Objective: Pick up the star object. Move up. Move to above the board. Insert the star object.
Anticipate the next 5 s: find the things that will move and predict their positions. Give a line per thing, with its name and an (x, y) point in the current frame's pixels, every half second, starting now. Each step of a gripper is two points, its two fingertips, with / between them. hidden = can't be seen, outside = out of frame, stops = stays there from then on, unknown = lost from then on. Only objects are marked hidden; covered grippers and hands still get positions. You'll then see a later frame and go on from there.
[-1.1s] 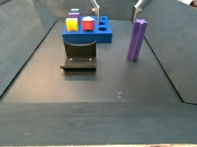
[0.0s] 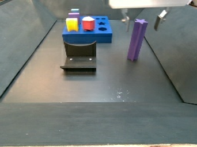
purple star peg: (137, 40) (136, 39) (135, 38) (135, 38) (137, 38) (142, 38) (142, 35) (142, 27) (139, 17) (130, 10) (120, 4)
gripper: (128, 30)/(153, 30) (136, 27)/(159, 26) (133, 25)/(156, 25) (131, 25)/(154, 25) (138, 25)/(148, 25) (138, 25)/(149, 25) (138, 23)/(149, 23) (142, 12)/(153, 12) outside outside outside

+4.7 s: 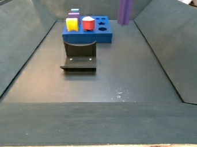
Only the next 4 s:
purple star peg: (126, 7) (116, 3) (109, 1) (106, 2) (105, 4) (104, 6) (103, 8) (102, 10) (101, 12)
gripper: outside outside outside outside outside outside outside outside (98, 4)/(105, 4)

